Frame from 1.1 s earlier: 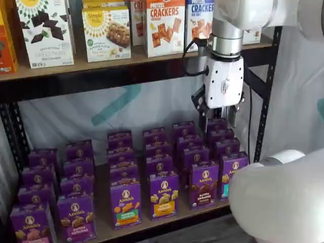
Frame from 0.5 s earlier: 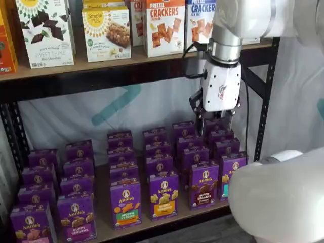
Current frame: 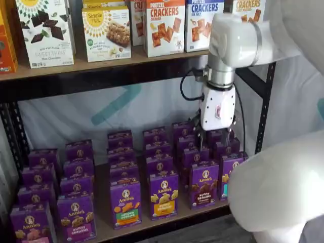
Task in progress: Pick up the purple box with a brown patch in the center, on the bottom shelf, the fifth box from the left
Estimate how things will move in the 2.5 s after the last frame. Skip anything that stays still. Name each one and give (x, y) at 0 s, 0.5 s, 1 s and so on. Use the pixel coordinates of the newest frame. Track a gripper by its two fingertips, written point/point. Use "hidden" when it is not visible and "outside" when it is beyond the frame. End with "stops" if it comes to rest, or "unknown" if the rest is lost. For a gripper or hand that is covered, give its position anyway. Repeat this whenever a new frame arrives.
robot gripper: (200, 151)/(226, 147) (202, 167)/(226, 161) (203, 177)/(225, 171) (200, 181)/(222, 176) (199, 181)/(220, 177) (200, 181)/(219, 176)

